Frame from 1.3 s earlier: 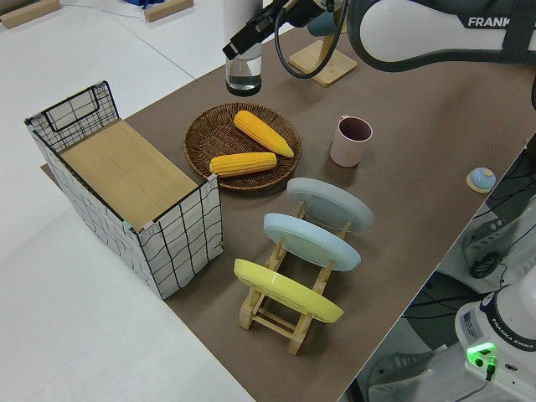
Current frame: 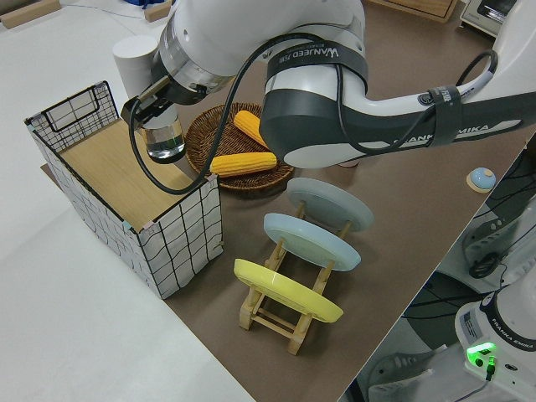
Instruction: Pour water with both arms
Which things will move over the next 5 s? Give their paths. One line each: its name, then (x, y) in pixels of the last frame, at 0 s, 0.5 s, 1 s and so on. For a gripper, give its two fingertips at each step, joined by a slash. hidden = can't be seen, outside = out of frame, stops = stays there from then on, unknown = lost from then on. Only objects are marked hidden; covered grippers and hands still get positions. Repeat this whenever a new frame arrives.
white and clear bottle: (150, 100) (140, 111) (131, 121) (122, 132) (117, 136) (116, 138) stops
robot's left gripper: (164, 102)/(135, 122) (141, 118)/(110, 139) (136, 131)/(106, 152) (137, 132)/(106, 150) (130, 136)/(99, 154) (129, 141)/(98, 159) (129, 140)/(97, 159) (134, 134)/(89, 163) (144, 142)/(99, 174) (187, 152)/(144, 186) (240, 106)/(201, 139)

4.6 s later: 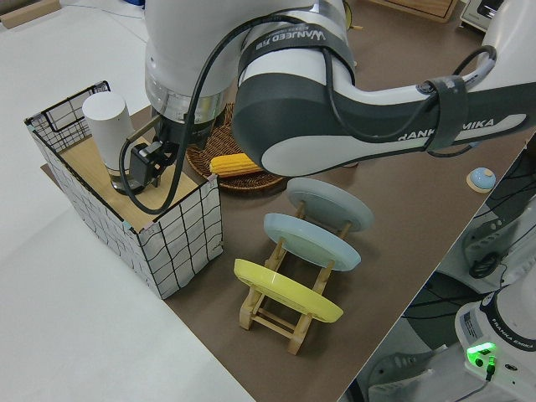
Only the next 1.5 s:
robot's left gripper: (197, 147)/(154, 181) (250, 98)/(212, 130) (291, 64)/(252, 87) (319, 46)/(284, 66)

